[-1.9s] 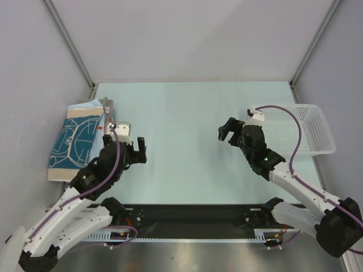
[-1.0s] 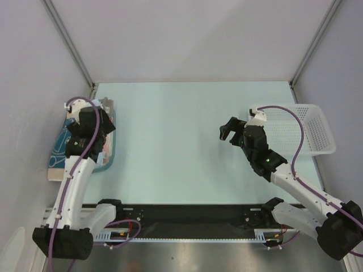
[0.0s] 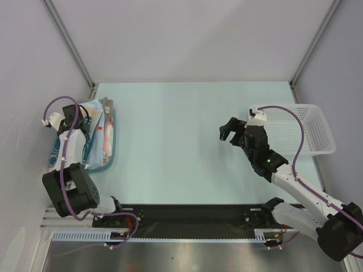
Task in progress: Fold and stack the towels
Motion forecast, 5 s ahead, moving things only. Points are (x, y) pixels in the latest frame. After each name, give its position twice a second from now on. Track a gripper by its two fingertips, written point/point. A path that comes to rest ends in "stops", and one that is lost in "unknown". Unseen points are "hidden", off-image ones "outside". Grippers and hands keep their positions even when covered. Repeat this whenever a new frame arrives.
teal and beige Doraemon towel: (74, 141) (79, 132) (129, 121) (174, 139) (167, 145) (167, 145) (167, 145) (169, 144) (173, 143) (179, 143) (182, 118)
robot's left gripper: (78, 143)/(79, 142) (71, 123)/(71, 123) (119, 84)/(119, 84) (149, 110)/(152, 108) (145, 117)/(157, 112) (162, 161)/(169, 159) (160, 172)/(170, 170) (165, 171)/(166, 171) (168, 161)/(168, 161) (161, 132)/(161, 132) (139, 88)/(139, 88)
robot's right gripper: (221, 127)/(239, 131) (221, 128)/(239, 131) (222, 129)/(239, 133) (227, 126)/(245, 130) (207, 138)/(224, 138) (197, 143)/(209, 143) (193, 147)/(202, 147) (200, 146)/(200, 146) (214, 133)/(214, 133) (225, 107)/(225, 107) (248, 67)/(248, 67)

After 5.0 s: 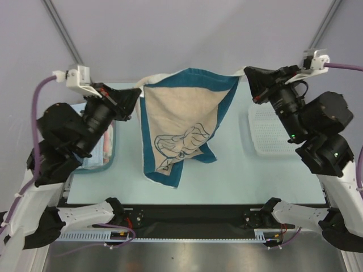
teal and beige Doraemon towel: (181, 119) (188, 101) (185, 108) (180, 116) (180, 104) (180, 118) (180, 126) (180, 127) stops
robot's left gripper: (139, 88)/(139, 88) (109, 58)/(109, 58) (112, 43)/(112, 43) (143, 39)/(143, 39) (145, 46)/(145, 46) (150, 84)/(150, 84) (149, 100)/(149, 100) (147, 111)/(147, 111) (144, 112)/(144, 112) (144, 121)/(144, 121) (145, 129)/(145, 129)
robot's right gripper: (248, 66)/(248, 66) (283, 29)/(283, 29) (259, 17)/(259, 17) (225, 26)/(225, 26) (221, 43)/(221, 43) (220, 71)/(220, 71) (221, 93)/(221, 93) (217, 110)/(217, 110) (217, 111)/(217, 111) (217, 117)/(217, 117) (215, 128)/(215, 128)

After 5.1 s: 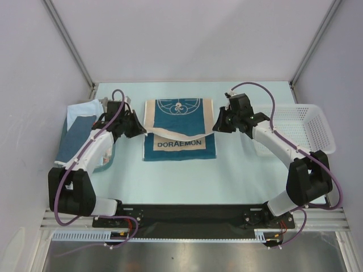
robot's left gripper: (145, 131)/(145, 131) (146, 138)/(146, 138) (146, 141)/(146, 141) (145, 139)/(145, 139) (144, 137)/(144, 137) (143, 150)/(147, 148) (142, 132)/(149, 129) (145, 110)/(151, 107) (142, 109)/(148, 106) (143, 110)/(149, 107) (145, 108)/(149, 106)
robot's right gripper: (214, 129)/(214, 129) (214, 134)/(214, 134) (215, 137)/(215, 137) (215, 132)/(215, 132) (215, 130)/(215, 130) (212, 143)/(220, 144) (212, 125)/(221, 126) (209, 104)/(216, 106) (208, 100)/(214, 101) (208, 101)/(213, 102) (209, 102)/(210, 103)

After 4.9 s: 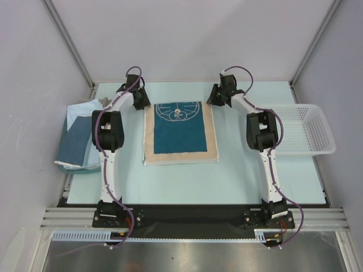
teal and beige Doraemon towel: (180, 133) (181, 132) (181, 129) (181, 127) (181, 127) (181, 132) (181, 139) stops
robot's left gripper: (145, 108)/(149, 106) (147, 106)/(148, 105) (148, 101)/(148, 101) (148, 95)/(148, 95) (147, 100)/(147, 100) (145, 113)/(145, 113) (145, 130)/(145, 130) (145, 135)/(145, 135) (146, 141)/(146, 141) (143, 144)/(146, 142) (142, 139)/(146, 138)
robot's right gripper: (208, 102)/(211, 103) (211, 101)/(211, 101) (212, 97)/(212, 97) (214, 91)/(214, 91) (217, 100)/(217, 100) (218, 110)/(218, 110) (218, 124)/(218, 124) (219, 131)/(219, 131) (219, 139)/(219, 139) (218, 140)/(223, 141) (217, 139)/(224, 141)

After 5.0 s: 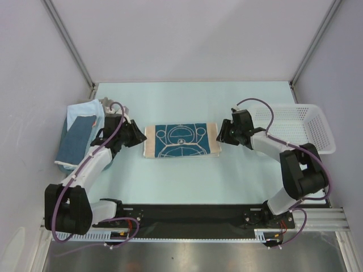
teal and beige Doraemon towel: (181, 141) (181, 141) (181, 141) (193, 141) (240, 135) (265, 126) (269, 127) (275, 126) (289, 131) stops
robot's left gripper: (142, 139)/(146, 138) (149, 143)/(153, 142) (149, 143)/(153, 143) (149, 146)/(151, 146) (150, 147)/(152, 147) (151, 148)/(154, 148) (152, 149)/(155, 149) (152, 148)/(154, 149) (152, 148)/(154, 149) (152, 148)/(155, 149) (142, 146)/(148, 146)
robot's right gripper: (217, 139)/(224, 141) (209, 139)/(218, 140) (209, 139)/(210, 139) (221, 136)/(221, 136) (266, 121)/(266, 121) (296, 117)/(296, 117) (307, 119)/(307, 119) (310, 119)/(310, 119) (317, 121)/(317, 121) (307, 112)/(328, 119) (245, 87)/(266, 92)

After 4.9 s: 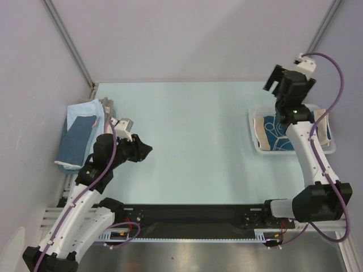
small dark blue towel with red tag: (76, 141) (76, 141) (76, 141) (78, 138) (102, 135) (142, 142) (166, 146) (167, 147) (166, 147) (167, 146) (168, 144)
robot's left gripper: (146, 147)/(151, 147) (109, 126)/(117, 123) (82, 140)/(87, 133) (86, 134)/(86, 134) (105, 94)/(105, 94) (159, 106)/(159, 106) (152, 122)/(159, 120) (150, 141)/(155, 139) (149, 157)/(155, 155) (152, 165)/(159, 162) (154, 165)/(159, 163)
robot's right gripper: (273, 80)/(295, 88) (211, 123)/(230, 123) (203, 129)/(221, 128) (204, 131)/(221, 129) (206, 130)/(223, 128) (215, 123)/(233, 123) (207, 135)/(223, 135) (189, 161)/(198, 159) (186, 164)/(194, 162) (190, 159)/(192, 159) (193, 156)/(193, 156)

